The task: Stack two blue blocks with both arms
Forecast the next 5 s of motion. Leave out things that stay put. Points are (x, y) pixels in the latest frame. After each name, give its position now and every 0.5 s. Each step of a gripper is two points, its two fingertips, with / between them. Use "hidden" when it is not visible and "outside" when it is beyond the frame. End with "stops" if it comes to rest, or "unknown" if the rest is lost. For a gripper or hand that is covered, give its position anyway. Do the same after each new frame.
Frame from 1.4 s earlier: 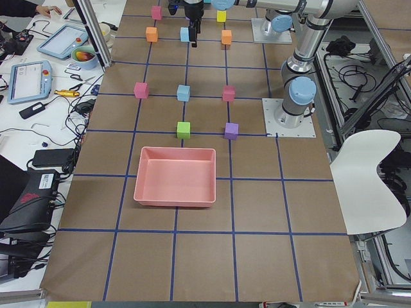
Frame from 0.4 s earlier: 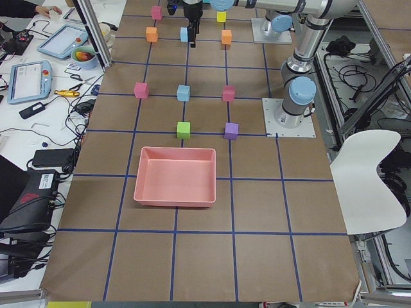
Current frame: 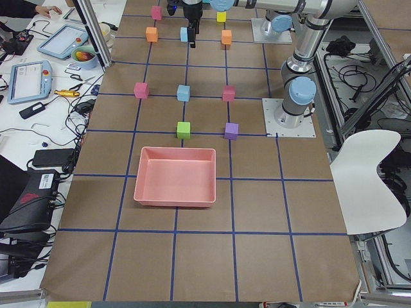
light blue block: (186, 34) (186, 34) (186, 34) (186, 34) (186, 34) (188, 36) (196, 43) (205, 50) (212, 56) (217, 60) (218, 62)
robot's right gripper: outside (186, 7)/outside (182, 19)/(184, 11) (182, 31)/(184, 23) (186, 38)/(188, 29) (186, 37)/(187, 32) (191, 42)/(193, 37) (208, 56)/(209, 51) (216, 61)/(216, 56) (217, 64)/(217, 58) (219, 66)/(219, 60)

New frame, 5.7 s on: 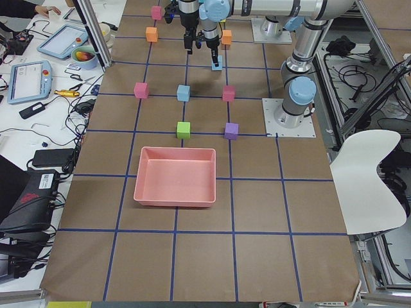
light blue block: (184, 93) (184, 93) (184, 93) (184, 93) (184, 93) (184, 93) (195, 77) (206, 60) (213, 52) (215, 53) (216, 54)
robot's left gripper: (190, 58)/(193, 45) (189, 72)/(193, 60) (187, 84)/(190, 72) (183, 93)/(187, 82) (184, 99)/(188, 88) (182, 95)/(184, 88) (191, 74)/(192, 68) (209, 59)/(209, 53) (215, 57)/(214, 51) (217, 58)/(215, 53) (218, 58)/(217, 53)
robot's right gripper: (217, 67)/(217, 60) (209, 56)/(210, 47) (193, 24)/(196, 16) (193, 4)/outside outside outside outside outside stops

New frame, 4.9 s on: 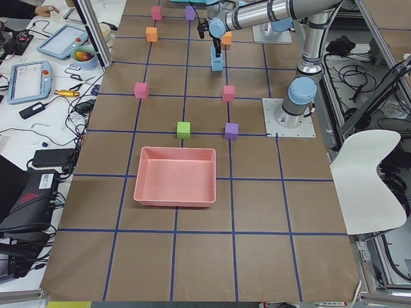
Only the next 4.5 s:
robot's left gripper: (218, 58)/(217, 53) (217, 59)/(216, 53) (218, 59)/(217, 54) (219, 59)/(218, 53) (220, 60)/(218, 54) (221, 61)/(219, 52) (216, 53)/(214, 42) (207, 49)/(207, 37) (200, 48)/(200, 35) (195, 49)/(195, 37)

